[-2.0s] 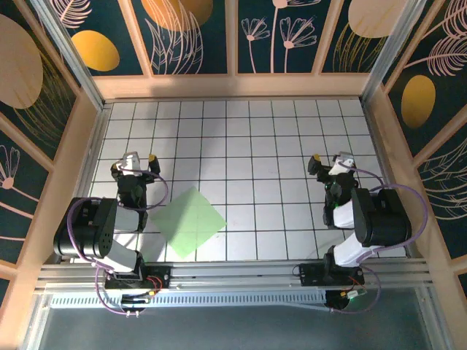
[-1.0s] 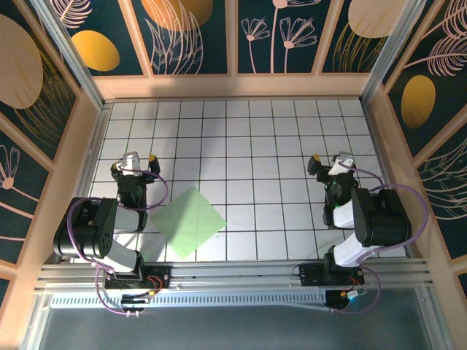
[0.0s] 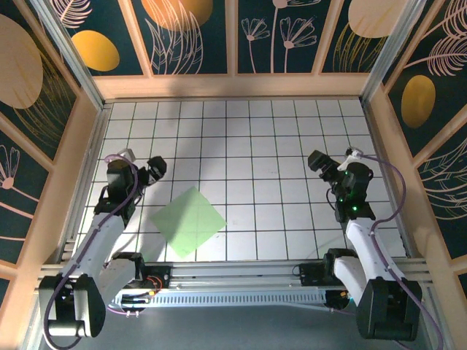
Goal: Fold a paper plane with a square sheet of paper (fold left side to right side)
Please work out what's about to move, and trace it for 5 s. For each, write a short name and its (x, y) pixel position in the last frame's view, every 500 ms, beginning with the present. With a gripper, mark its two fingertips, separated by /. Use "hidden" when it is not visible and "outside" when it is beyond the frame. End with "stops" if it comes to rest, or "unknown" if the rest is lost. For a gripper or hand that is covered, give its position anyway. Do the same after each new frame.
green square paper: (188, 221) (188, 221) (196, 214) (214, 193) (229, 183) (235, 181) (235, 181) (235, 181) (236, 180) stops
robot's left gripper: (140, 173)/(159, 161) (181, 198)/(198, 187) (191, 203)/(208, 193) (215, 180)/(234, 178) (237, 172)/(255, 174) (238, 169)/(257, 171) (216, 183)/(231, 183) (219, 192)/(223, 191) (220, 191)/(223, 191) (222, 191)/(225, 191) (219, 191)/(227, 189)
robot's right gripper: (314, 152)/(333, 163) (280, 165)/(298, 173) (280, 163)/(299, 171) (282, 166)/(303, 173) (294, 162)/(314, 170) (292, 165)/(311, 171) (258, 161)/(279, 163) (240, 163)/(261, 161) (238, 167)/(258, 164) (234, 174)/(246, 171) (239, 179)/(243, 179)

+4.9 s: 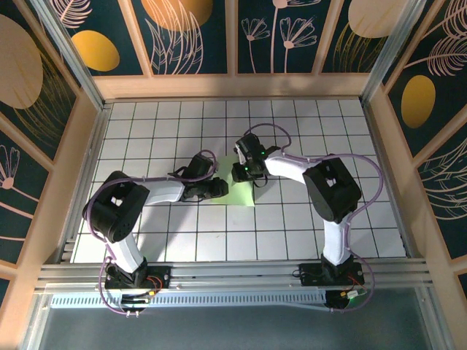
green square paper: (232, 179) (250, 167) (245, 166) (239, 165) (237, 170) (233, 187) (232, 191) (232, 191) (235, 191) (237, 190) (240, 190)
robot's left gripper: (221, 191)/(226, 190) (199, 176)/(210, 170) (207, 160)/(213, 162) (215, 153)/(218, 158) (218, 156)/(218, 156) (218, 178)/(218, 178) (216, 183)/(216, 183) (216, 182)/(221, 180) (221, 179)/(228, 176) (229, 178)/(237, 174) (234, 179)/(238, 177)
robot's right gripper: (236, 177)/(241, 176) (250, 163)/(253, 163) (246, 160)/(247, 159) (236, 165)/(236, 164) (246, 155)/(250, 153) (262, 164)/(267, 165) (256, 181)/(256, 181) stops

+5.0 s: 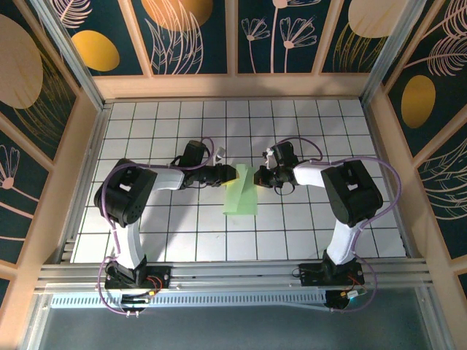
robot's left gripper: (234, 179)/(238, 177) (235, 178)/(235, 178) (235, 176)/(235, 176) (235, 176)/(236, 176) (219, 176)/(230, 173) (224, 185)/(234, 182) (229, 184)/(237, 182) stops
robot's right gripper: (254, 182)/(254, 182) (253, 177)/(256, 178) (242, 180)/(249, 184) (242, 182)/(242, 182) (249, 185)/(249, 185) (251, 186)/(251, 186) (251, 186)/(251, 186) (251, 184)/(255, 186) (267, 170)/(276, 173) (272, 171)/(281, 174) (269, 175)/(278, 178)

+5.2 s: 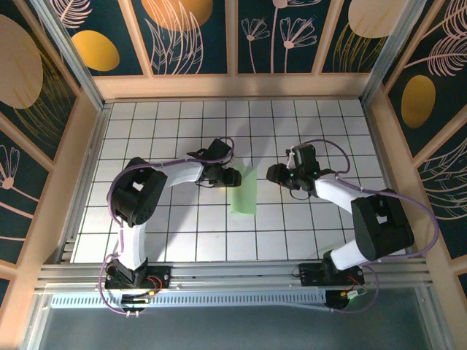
robot's left gripper: (229, 184)/(238, 184) (229, 184)/(238, 184) (229, 184)/(238, 184) (229, 184)/(238, 184) (229, 184)/(237, 184) (229, 184)/(238, 184) (229, 184)/(238, 184) (228, 184)/(238, 184) (228, 184)/(238, 184) (228, 184)/(238, 184) (220, 179)/(233, 178)
robot's right gripper: (268, 175)/(277, 178) (266, 176)/(274, 179) (253, 187)/(254, 188) (252, 186)/(254, 187) (260, 176)/(261, 177) (262, 177)/(263, 178) (258, 181)/(260, 182) (258, 182)/(259, 182) (251, 187)/(251, 187) (248, 192)/(249, 192) (249, 192)/(249, 192)

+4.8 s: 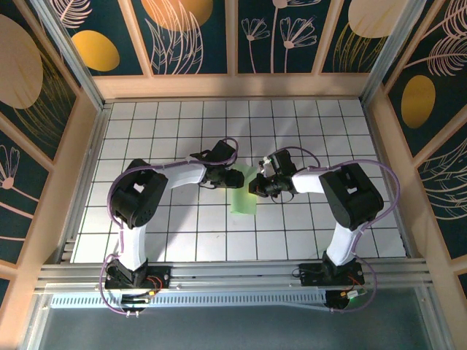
robot's left gripper: (228, 183)/(239, 183) (219, 175)/(226, 175) (236, 185)/(236, 185) (235, 191)/(235, 191) (230, 191)/(230, 191) (228, 190)/(228, 190) (236, 191)/(236, 191) (235, 192)/(235, 192) (235, 192)/(235, 192) (235, 194)/(235, 194) (230, 206)/(230, 206)
robot's right gripper: (248, 192)/(249, 192) (249, 192)/(249, 192) (249, 192)/(249, 192) (249, 192)/(249, 192) (249, 192)/(249, 192) (249, 192)/(249, 192) (249, 192)/(249, 192) (248, 191)/(249, 191) (239, 180)/(239, 180) stops

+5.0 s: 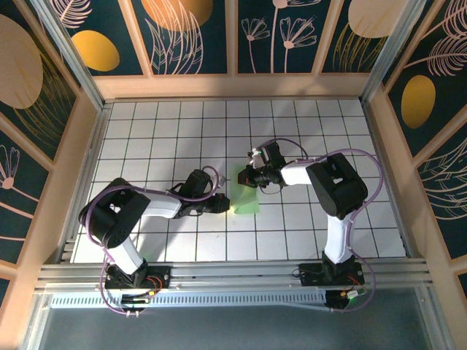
robot's left gripper: (230, 206)/(230, 206) (231, 189)/(231, 189) (237, 200)/(237, 200) (234, 206)/(234, 206) (230, 215)/(230, 215) (239, 203)/(239, 203) (236, 210)/(236, 210) (231, 218)/(231, 218) (234, 195)/(235, 195) (236, 199)/(236, 199) (236, 199)/(236, 199)

